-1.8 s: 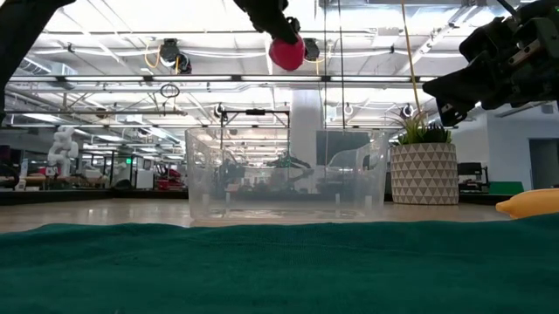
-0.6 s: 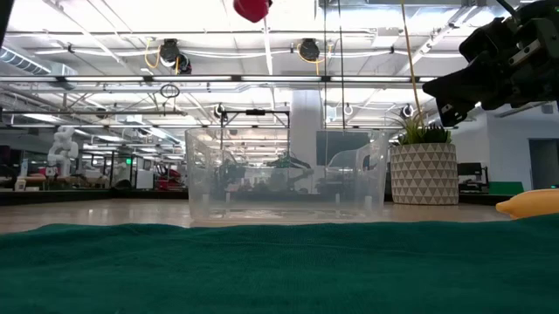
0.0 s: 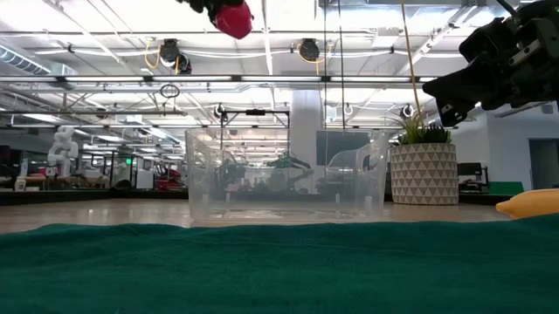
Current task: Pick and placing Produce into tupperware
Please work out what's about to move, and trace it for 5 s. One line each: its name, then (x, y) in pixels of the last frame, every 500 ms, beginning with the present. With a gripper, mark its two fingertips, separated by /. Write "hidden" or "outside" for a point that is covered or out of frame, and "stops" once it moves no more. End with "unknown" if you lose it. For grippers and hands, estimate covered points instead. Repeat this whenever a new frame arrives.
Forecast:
red toy apple: (233, 18) (237, 26) (230, 25) (231, 33) (234, 38) (240, 40) (252, 45) (262, 51) (267, 61) (268, 72) (267, 70)
robot's left gripper: (252, 19)/(242, 4) (261, 21)/(248, 4) (252, 16)/(237, 0) (250, 37)/(235, 21) (254, 38)/(245, 16) (256, 34)/(249, 12) (274, 50)/(269, 28) (279, 40)/(277, 15) (292, 66)/(292, 42) (292, 76)/(291, 52) (287, 76)/(287, 53)

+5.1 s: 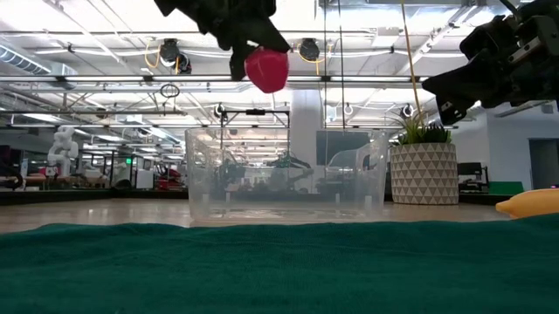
red toy apple: (266, 69) (256, 76) (259, 107) (259, 125) (261, 134) (263, 135) (262, 147) (261, 157) (260, 160) (260, 162) (259, 165)
robot's left gripper: (286, 74)/(287, 51) (273, 82)/(272, 60) (284, 114)/(284, 97) (285, 139)/(282, 122) (289, 139)/(284, 120) (291, 140)/(286, 120) (287, 161)/(281, 147) (285, 164)/(283, 149) (284, 166)/(284, 153) stops

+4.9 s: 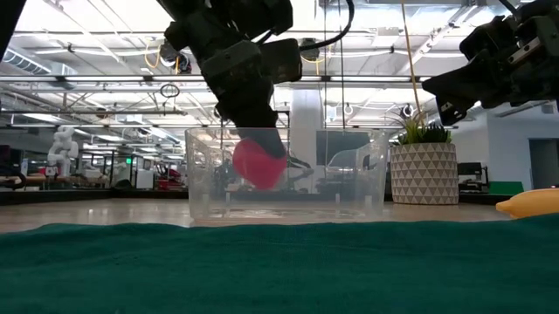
red toy apple: (259, 162) (259, 174) (250, 178) (241, 181) (234, 184) stops
clear plastic container: (286, 174) (286, 174) (282, 175) (278, 176) stops
robot's left gripper: (285, 165)/(282, 157) (284, 179)/(281, 171) (281, 186)/(276, 180) (279, 202)/(274, 199) (283, 196)/(276, 193) (286, 171)/(276, 165) (267, 108)/(259, 99) (238, 109)/(236, 108) (227, 68)/(227, 67) (211, 27)/(211, 27) outside

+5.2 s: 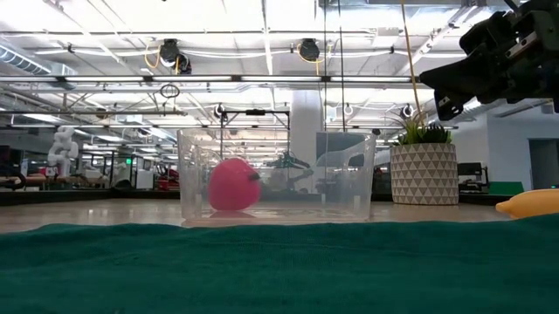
robot's left gripper: outside (177, 1)/(177, 1) (170, 26)/(170, 26) (164, 41)/(164, 41) (158, 59)/(158, 59) (156, 60)/(155, 59) (156, 67)/(154, 66) stops
robot's right gripper: (422, 78)/(422, 78) (422, 80)/(422, 80) (423, 87)/(423, 87) (423, 87)/(423, 87) (423, 87)/(423, 87) (422, 76)/(422, 76) (427, 57)/(414, 70) (443, 29)/(421, 50) (441, 43)/(429, 56) (430, 46)/(430, 46) (438, 57)/(438, 57)

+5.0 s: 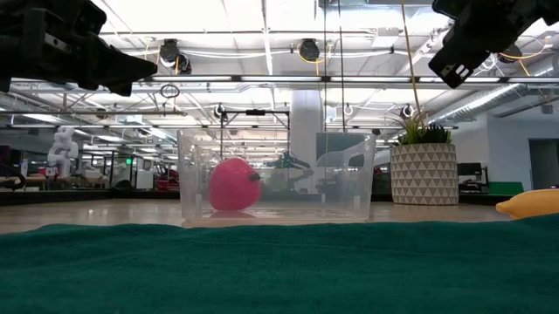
robot's right gripper: (438, 57)/(438, 57) (446, 65)/(446, 65) (470, 66)/(470, 66) (490, 83)/(490, 83) (511, 77)/(511, 77) (537, 64)/(537, 64) (554, 79)/(554, 79) (557, 85)/(557, 85) (547, 64)/(547, 64) (526, 39)/(526, 39) (527, 40)/(527, 40)

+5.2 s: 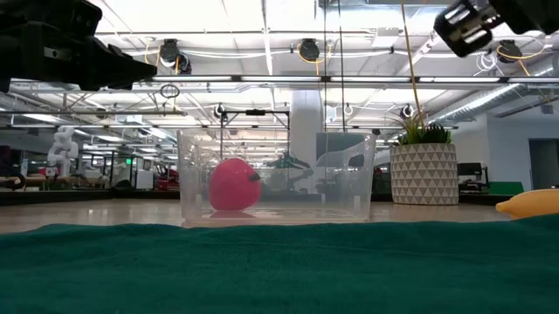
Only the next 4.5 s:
robot's left gripper: (156, 69)/(154, 68) (158, 72)/(157, 71) (158, 76)/(156, 75) (158, 76)/(156, 75) (158, 76)/(156, 75) (157, 80)/(155, 79) (157, 81)/(155, 81) (156, 85)/(154, 85) stops
robot's right gripper: (555, 29)/(555, 29) (530, 81)/(530, 81) (536, 95)/(536, 95) (556, 105)/(556, 105) outside outside (546, 123)/outside (554, 130)/outside (550, 145)/outside (555, 159)/outside

